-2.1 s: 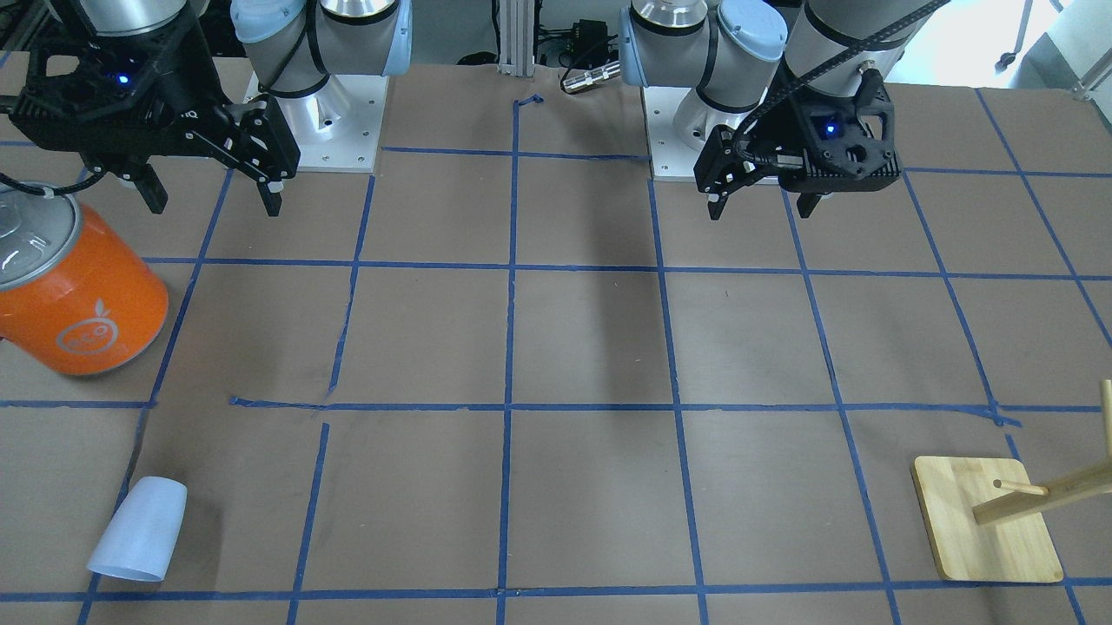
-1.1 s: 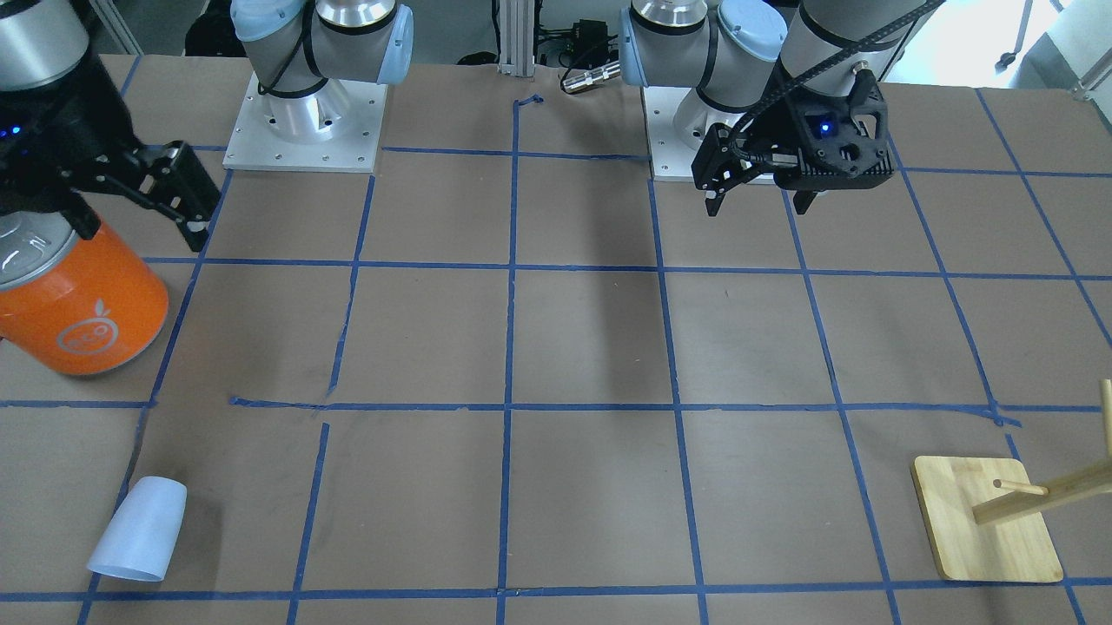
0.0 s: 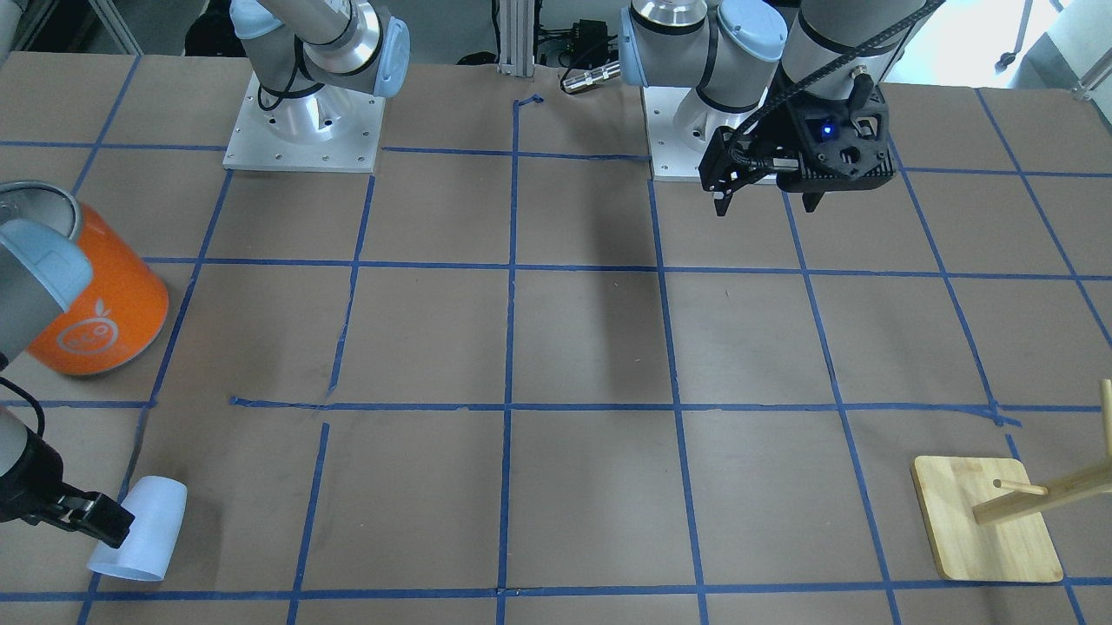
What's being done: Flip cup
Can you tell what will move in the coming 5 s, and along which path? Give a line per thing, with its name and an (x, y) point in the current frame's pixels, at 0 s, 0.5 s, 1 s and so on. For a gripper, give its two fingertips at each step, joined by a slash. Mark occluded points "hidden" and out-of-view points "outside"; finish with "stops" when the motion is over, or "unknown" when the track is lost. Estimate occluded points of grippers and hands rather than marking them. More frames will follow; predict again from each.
light blue cup: (141, 529) (141, 529) (141, 529) (141, 529) (146, 529) (183, 525) (320, 498) (487, 465) (530, 437) (549, 415) (558, 417)
robot's left gripper: (802, 207)/(722, 211) (805, 207)/(724, 212) (809, 207)/(728, 212) (814, 206)/(733, 212) (817, 206)/(736, 213) (823, 205)/(742, 213) stops
robot's right gripper: (118, 538)/(45, 517) (144, 549)/(73, 533) (159, 548)/(86, 540) (169, 556)/(98, 551) (166, 549)/(127, 548) (181, 543)/(159, 545) (356, 521)/(334, 531) (520, 465)/(507, 481) (571, 425)/(569, 443) (568, 409)/(569, 425) (574, 405)/(574, 424)

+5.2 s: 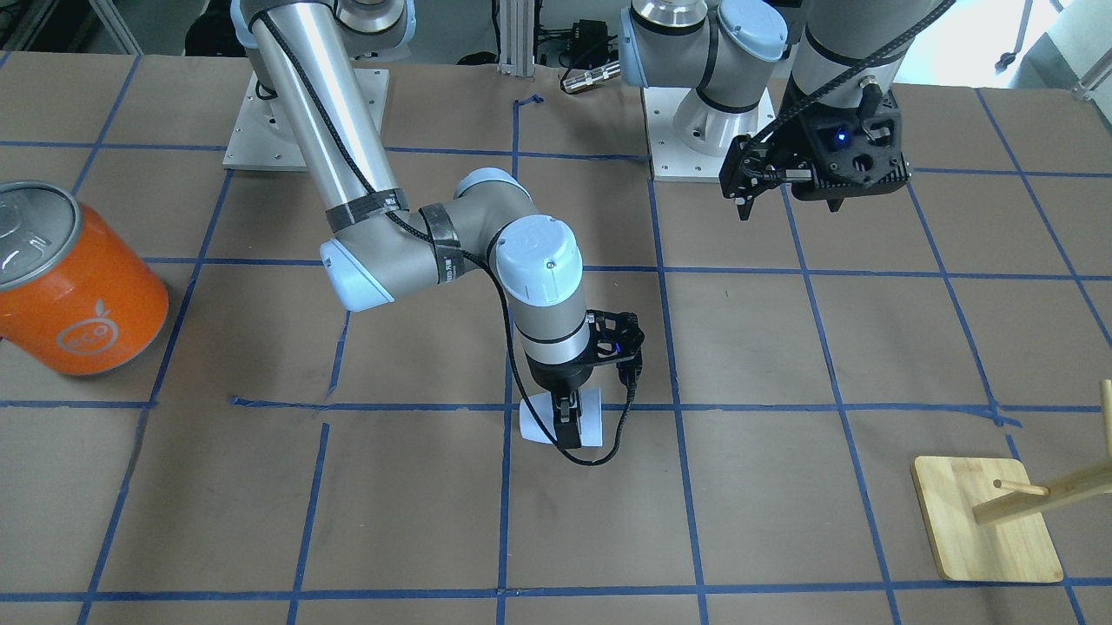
light blue cup: (561, 418) (563, 423) (563, 424) (563, 424) (563, 424) (563, 424) (563, 424) (562, 424) (560, 426) (591, 437) (628, 449)
robot's left gripper: (826, 207)/(745, 215) (822, 214)/(741, 222) (821, 234)/(741, 242) (773, 291)/(699, 293) (700, 374)/(635, 370) (651, 425)/(594, 418) (609, 441)/(557, 437) (586, 439)/(548, 437) (577, 440)/(554, 439) (578, 445)/(568, 446) (607, 457)/(602, 457)
robot's right gripper: (573, 397)/(574, 431) (570, 383)/(570, 440) (554, 361)/(545, 421) (465, 291)/(432, 356) (405, 230)/(339, 285) (341, 223)/(243, 246) (300, 216)/(198, 224) (281, 214)/(178, 214) stops

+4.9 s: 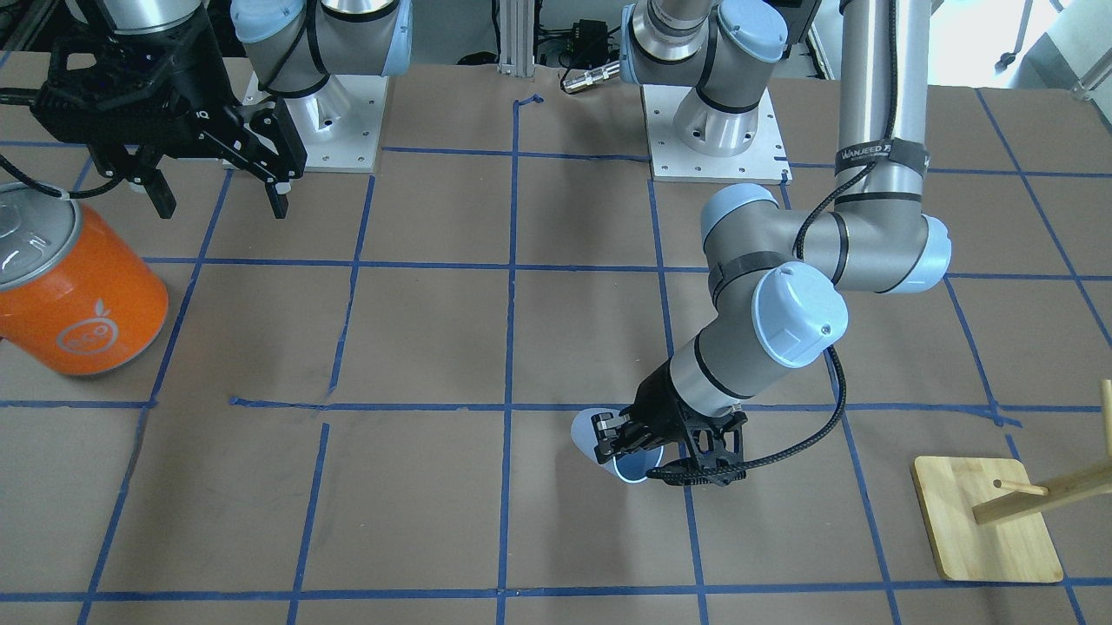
light blue cup: (619, 446) (707, 473) (790, 498) (800, 497) (806, 495) (795, 486) (783, 476) stops
robot's left gripper: (604, 456)/(599, 457) (662, 476)/(656, 476) (757, 495)/(750, 494) (777, 507)/(771, 506) (776, 494)/(770, 492) (768, 489)/(762, 488) (792, 488)/(748, 476) (854, 438)/(773, 421) (907, 320)/(816, 317) (863, 261)/(779, 263) (798, 250)/(718, 246)

